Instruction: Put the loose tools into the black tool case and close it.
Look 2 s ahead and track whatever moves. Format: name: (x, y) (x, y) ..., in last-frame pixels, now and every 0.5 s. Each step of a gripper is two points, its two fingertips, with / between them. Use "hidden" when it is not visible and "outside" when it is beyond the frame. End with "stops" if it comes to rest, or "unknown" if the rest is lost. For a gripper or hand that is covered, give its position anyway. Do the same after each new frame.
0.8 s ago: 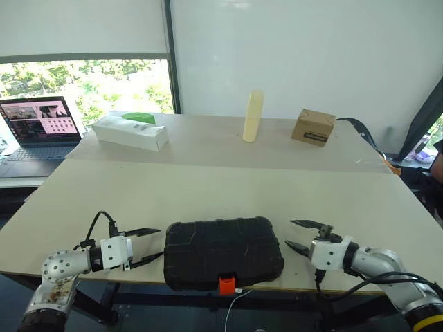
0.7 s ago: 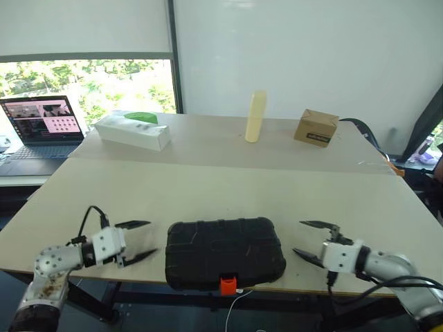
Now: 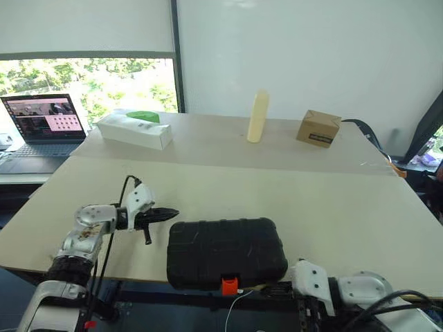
black tool case with orange latch: (225, 253) (221, 231) (221, 229) (219, 229) (214, 229)
left gripper: (179, 212)/(179, 213) (181, 213)/(180, 216) (204, 211)/(203, 213) (220, 209)/(219, 211) (217, 209)/(215, 211)
right gripper: (261, 290)/(261, 293) (251, 250)/(251, 252) (252, 254)/(252, 256) (241, 255)/(241, 256) (234, 251)/(234, 253)

